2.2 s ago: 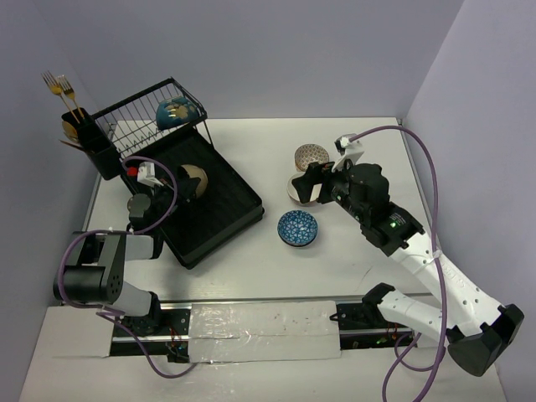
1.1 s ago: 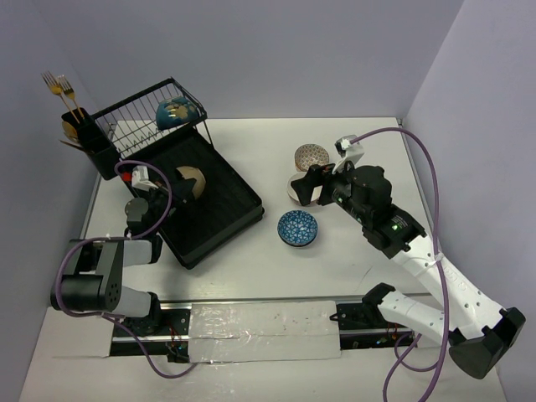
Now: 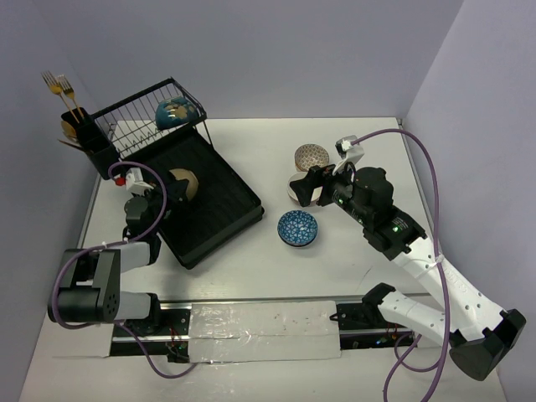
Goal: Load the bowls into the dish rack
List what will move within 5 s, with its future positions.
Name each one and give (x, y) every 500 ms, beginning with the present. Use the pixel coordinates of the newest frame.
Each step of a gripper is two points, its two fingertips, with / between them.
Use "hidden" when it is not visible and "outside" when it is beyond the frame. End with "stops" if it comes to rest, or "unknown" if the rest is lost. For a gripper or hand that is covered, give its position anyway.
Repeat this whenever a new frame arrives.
blue triangle-patterned bowl: (297, 228) (297, 228) (297, 228) (297, 228) (297, 228) (297, 228) (297, 228) (297, 228) (297, 228) (296, 226) (297, 215)
robot's left gripper: (184, 182)/(186, 180) (176, 179)/(186, 171) (175, 183)/(191, 174) (169, 180)/(189, 173) (169, 161)/(199, 162) (172, 170)/(201, 178) (174, 171)/(203, 179) (175, 171)/(204, 180) (179, 173)/(208, 182) (186, 174)/(214, 185) (220, 185)/(241, 207)
robot's right gripper: (291, 182)/(316, 175) (292, 182)/(316, 175) (292, 182)/(316, 175) (299, 177)/(325, 174) (327, 170)/(349, 181) (310, 191)/(330, 198) (311, 216)/(328, 220) (309, 224)/(322, 226) (312, 225)/(317, 226) (315, 224)/(316, 224) (318, 214)/(319, 214)

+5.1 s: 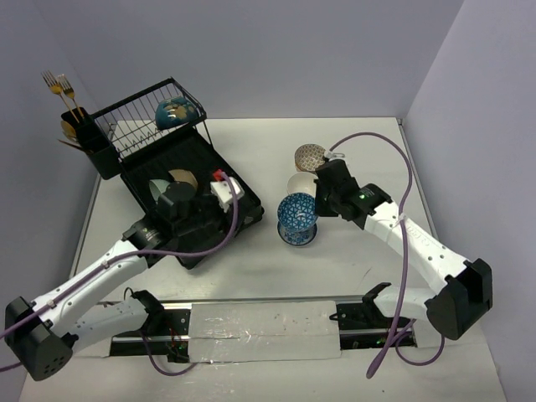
blue triangle-patterned bowl: (297, 212) (296, 206) (295, 205) (294, 207) (288, 206) (261, 190) (234, 175) (210, 161) (207, 162) (207, 166) (206, 168)
robot's left gripper: (234, 191)/(252, 217) (277, 203)/(280, 234) (290, 217)/(288, 234) (288, 223)/(287, 231) (287, 230)/(287, 230) (261, 194)/(261, 194) (229, 164)/(229, 164) (220, 157)/(220, 157) (216, 158)/(216, 158) (215, 161)/(215, 161) (217, 164)/(217, 164)
robot's right gripper: (318, 208)/(318, 208) (315, 200)/(316, 200) (314, 200)/(315, 200) (313, 201)/(313, 201) (303, 198)/(316, 198) (306, 188)/(335, 188) (304, 190)/(332, 189) (305, 191)/(332, 189) stops

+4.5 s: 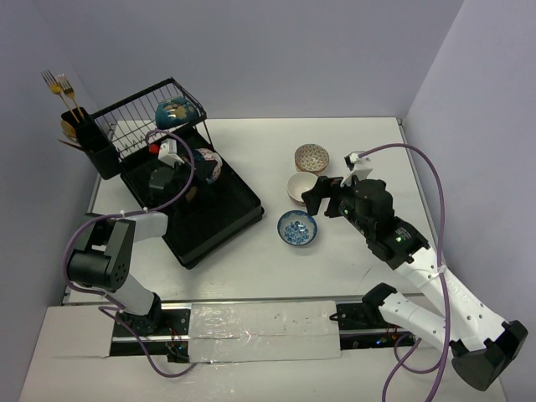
blue and white floral bowl: (297, 229) (297, 229) (297, 229) (297, 229) (297, 229) (297, 229) (297, 229) hidden hidden (286, 204) (261, 190)
robot's left gripper: (215, 161)/(215, 161) (217, 164)/(217, 164) (212, 167)/(214, 166) (202, 166)/(215, 161) (192, 168)/(213, 160) (246, 180)/(269, 198) (297, 226)/(306, 252) (296, 237)/(300, 254) (301, 240)/(301, 240) (298, 230)/(298, 231) (268, 198)/(268, 198)
robot's right gripper: (303, 194)/(330, 191) (302, 194)/(328, 190) (302, 195)/(328, 191) (302, 194)/(329, 191) (306, 192)/(333, 190) (332, 192)/(358, 202) (347, 201)/(371, 216) (345, 205)/(368, 220) (343, 203)/(366, 218) (341, 205)/(364, 219) (336, 204)/(359, 217)

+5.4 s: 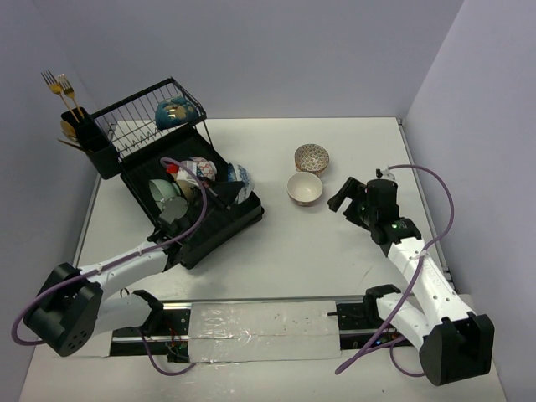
blue and white floral bowl: (239, 183) (233, 187) (234, 191) (234, 191) (234, 189) (233, 190) (230, 193) (226, 199) stops
robot's left gripper: (242, 181)/(242, 181) (233, 183)/(233, 183) (234, 187)/(234, 187) (235, 186)/(235, 186) (235, 184)/(236, 184) (235, 183)/(235, 183) (230, 191)/(230, 191) (225, 197)/(228, 195) (211, 182)/(223, 175) (197, 173)/(224, 171) (203, 180)/(232, 180)
robot's right gripper: (330, 201)/(352, 214) (326, 195)/(347, 206) (325, 196)/(346, 207) (324, 196)/(346, 207) (324, 196)/(346, 207) (324, 196)/(345, 206) (323, 198)/(344, 208) (323, 198)/(344, 208) (326, 193)/(347, 205) (317, 185)/(336, 196) (318, 195)/(325, 199)

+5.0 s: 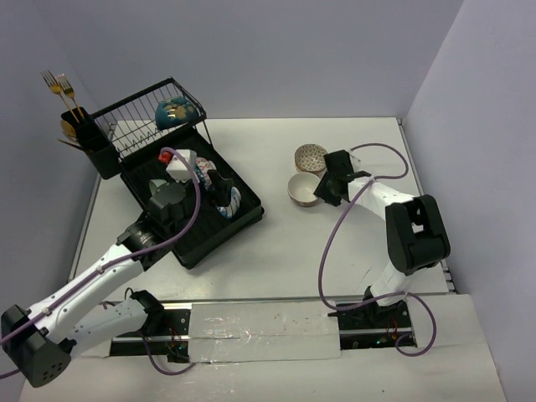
red bowl with white interior: (306, 189) (303, 192) (303, 185) (302, 185) (302, 188) (298, 189) (272, 176) (198, 127) (144, 105) (132, 108) (130, 115)
robot's left gripper: (202, 180)/(231, 180) (228, 174)/(257, 177) (260, 176)/(289, 182) (275, 178)/(286, 181) (279, 179)/(285, 181) (283, 182)/(283, 182) (260, 173)/(261, 173) (164, 118)/(164, 118) (126, 100)/(127, 100) (123, 99)/(124, 99) (125, 109)/(126, 109)
robot's right gripper: (317, 195)/(326, 200) (320, 198)/(322, 199) (318, 186)/(319, 187) (318, 189)/(319, 189) (319, 190)/(321, 191) (318, 191)/(319, 192) (299, 180)/(322, 184) (298, 187)/(323, 188) (301, 192)/(326, 192) stops

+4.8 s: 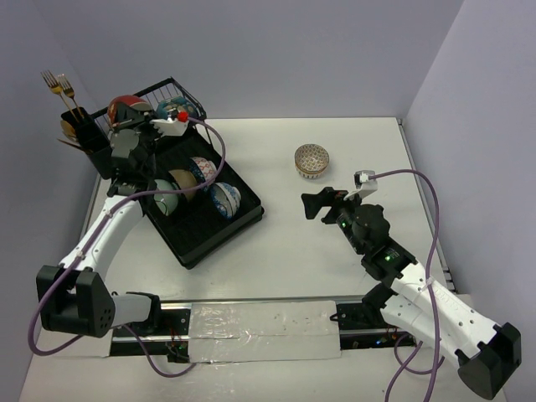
red bowl with white interior: (130, 111) (130, 120) (131, 127) (133, 130) stops
robot's left gripper: (122, 104)/(122, 104) (127, 118)/(127, 119) (125, 123)/(126, 123) (130, 132)/(133, 135) (134, 136)/(139, 144) (138, 139)/(145, 150) (171, 136)/(181, 147) (189, 134)/(220, 147) (199, 158)/(229, 163) (192, 159)/(223, 165) (195, 161)/(225, 169)
robot's right gripper: (303, 194)/(329, 194) (304, 194)/(329, 194) (303, 194)/(328, 194) (306, 193)/(331, 193) (306, 192)/(331, 193) (306, 193)/(331, 193) (308, 192)/(333, 193) (323, 183)/(347, 193) (326, 158)/(346, 170) (324, 166)/(338, 173) (326, 165)/(330, 168)

